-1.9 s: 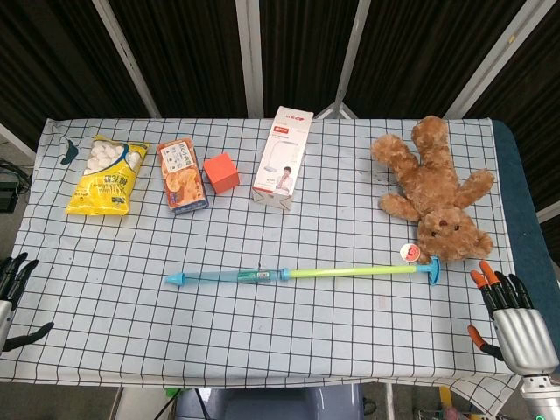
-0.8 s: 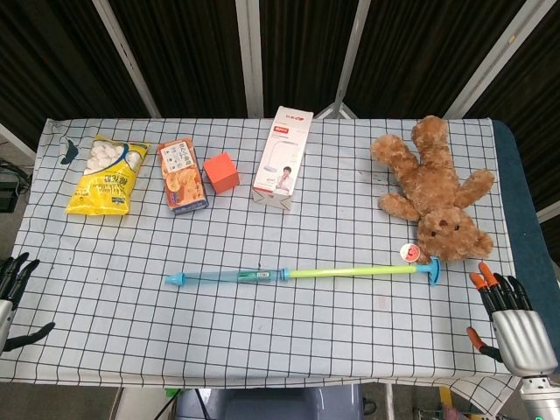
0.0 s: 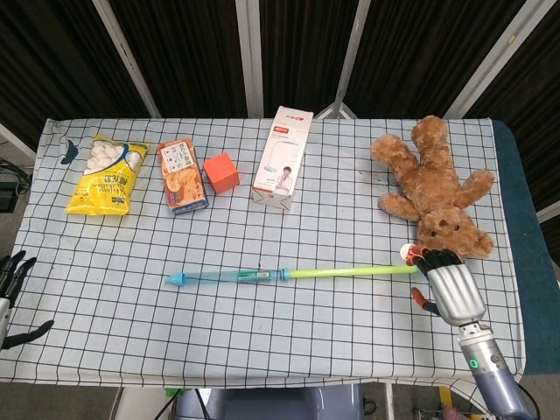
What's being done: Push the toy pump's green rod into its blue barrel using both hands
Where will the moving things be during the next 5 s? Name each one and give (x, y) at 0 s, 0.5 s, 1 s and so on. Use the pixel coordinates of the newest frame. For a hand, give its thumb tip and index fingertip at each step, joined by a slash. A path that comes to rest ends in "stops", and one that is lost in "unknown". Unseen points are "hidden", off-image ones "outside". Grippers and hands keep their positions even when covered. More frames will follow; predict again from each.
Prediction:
left robot hand: (53, 322)/(36, 258) (54, 321)/(36, 257) (55, 322)/(38, 258) (55, 321)/(37, 258) (55, 321)/(36, 257) (54, 322)/(36, 258) (58, 316)/(42, 253) (91, 297)/(85, 244) (141, 290)/(139, 253) (176, 286)/(174, 261) (183, 285)/(181, 265)
right robot hand: (414, 289)/(409, 255) (398, 276)/(394, 249) (407, 277)/(404, 260) (413, 276)/(408, 260) (420, 275)/(416, 259) (422, 276)/(419, 262) stops

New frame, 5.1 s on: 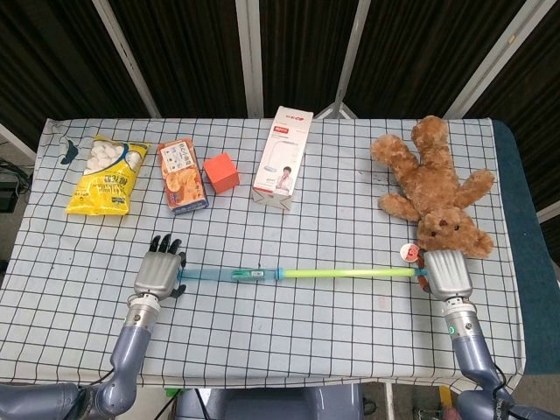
blue and green toy pump: (301, 274) (300, 274) (298, 273) (296, 272) (294, 276) (292, 280) (289, 283) (287, 283) (284, 283) (278, 284) (275, 284)
left robot hand: (185, 285)/(183, 266) (184, 283)/(182, 266) (182, 280)/(179, 266) (181, 277)/(179, 262) (187, 279)/(184, 264) (193, 282)/(190, 267) (199, 285)/(197, 271) (205, 285)/(202, 271) stops
right robot hand: (421, 276)/(420, 265) (420, 276)/(419, 265) (417, 277)/(417, 266) (410, 279)/(410, 269) (400, 285)/(400, 274) (388, 291)/(389, 280) (375, 292)/(376, 281) (367, 293)/(368, 283) (359, 294)/(359, 283) (349, 296)/(350, 285) (344, 295)/(344, 283)

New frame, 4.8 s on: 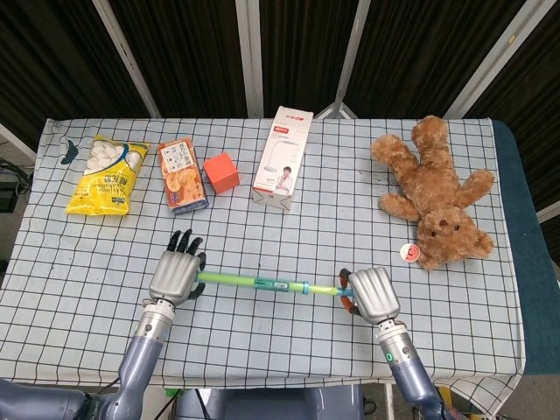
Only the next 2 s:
left robot hand: (204, 283)/(201, 270) (204, 289)/(204, 264) (190, 291)/(193, 247) (148, 301)/(147, 242) (81, 320)/(69, 257)
right robot hand: (343, 297)/(344, 286) (347, 293)/(344, 277) (375, 292)/(367, 253) (424, 302)/(422, 247) (475, 314)/(487, 256)

